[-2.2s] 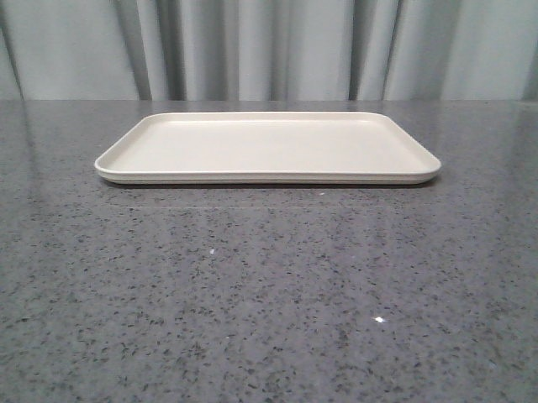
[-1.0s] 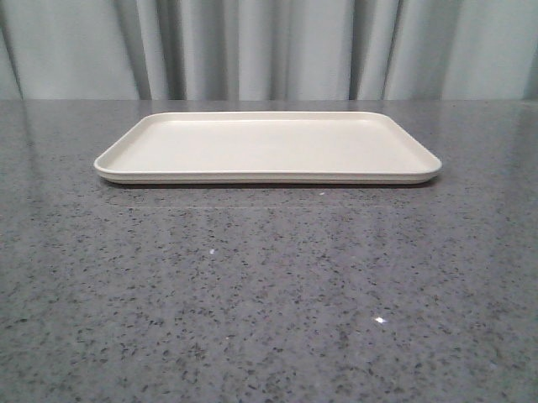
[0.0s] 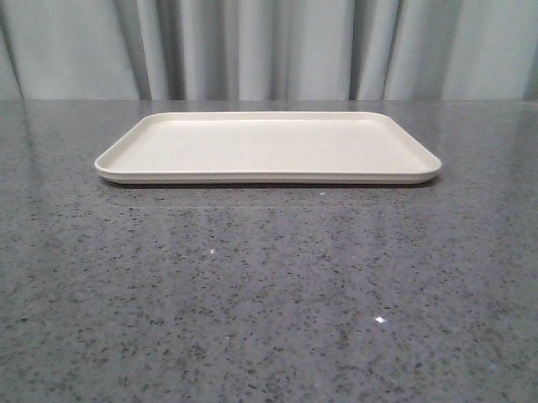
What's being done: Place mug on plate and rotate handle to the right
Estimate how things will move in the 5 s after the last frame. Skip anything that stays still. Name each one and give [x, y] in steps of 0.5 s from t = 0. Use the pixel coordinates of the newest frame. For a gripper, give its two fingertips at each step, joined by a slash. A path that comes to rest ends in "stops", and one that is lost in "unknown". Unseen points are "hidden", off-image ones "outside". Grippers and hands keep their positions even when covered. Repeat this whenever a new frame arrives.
white smiley mug with black handle: hidden hidden hidden hidden hidden hidden [3, 57] [152, 52] [240, 82] [242, 107] [243, 109]
robot's left gripper: outside outside outside outside outside outside outside [133, 44]/[140, 42] [197, 90]/[203, 88] [185, 98]/[216, 90] [163, 30]/[204, 18]

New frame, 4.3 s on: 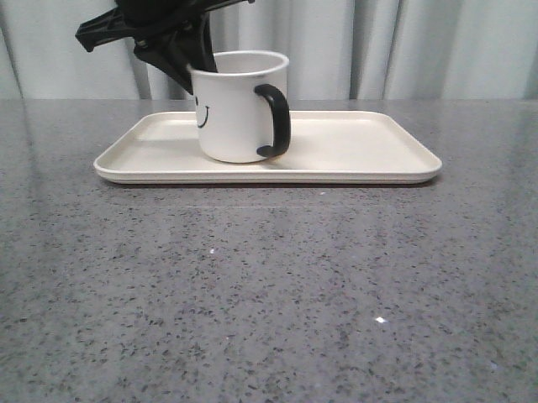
white smiley mug with black handle: [241, 107] [243, 108] [244, 110] [245, 111] [245, 111] [245, 111] [248, 110] [253, 109] [258, 108] stops
robot's left gripper: [195, 96]/[206, 93] [179, 85]/[218, 76] outside outside outside stops
robot's right gripper: outside outside outside outside outside outside outside [266, 49]/[306, 51] [281, 48]/[287, 48] [270, 31]/[273, 30] [259, 38]/[262, 37]

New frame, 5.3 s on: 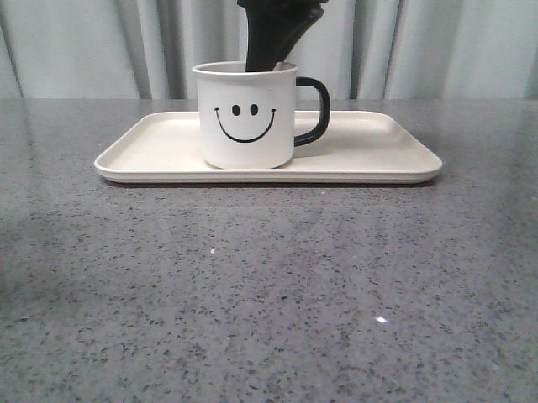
robot's right gripper: [250, 35]/[263, 31] outside outside outside outside stops

